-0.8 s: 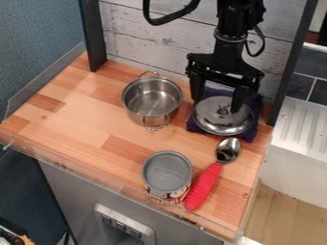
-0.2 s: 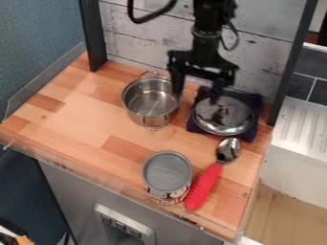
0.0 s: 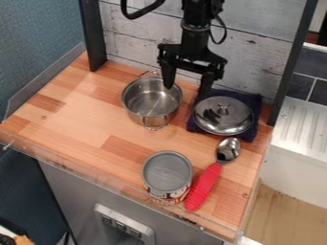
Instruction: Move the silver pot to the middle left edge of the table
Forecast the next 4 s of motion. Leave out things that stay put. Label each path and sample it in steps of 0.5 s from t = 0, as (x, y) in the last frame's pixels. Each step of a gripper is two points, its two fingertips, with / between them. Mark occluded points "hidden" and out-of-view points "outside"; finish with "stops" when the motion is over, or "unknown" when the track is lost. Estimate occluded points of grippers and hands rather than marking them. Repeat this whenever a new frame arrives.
silver pot: (152, 101) (152, 101) (149, 100) (135, 95) (90, 83) (65, 92) (52, 95) (57, 95) (60, 95)
black robot gripper: (168, 88)/(202, 98) (166, 98)/(194, 107) (165, 105)/(184, 111) (158, 104)/(164, 108) (115, 90)/(121, 94) (90, 99)/(97, 102) (77, 101)/(83, 104) (76, 92)/(94, 95) (75, 86)/(100, 89)

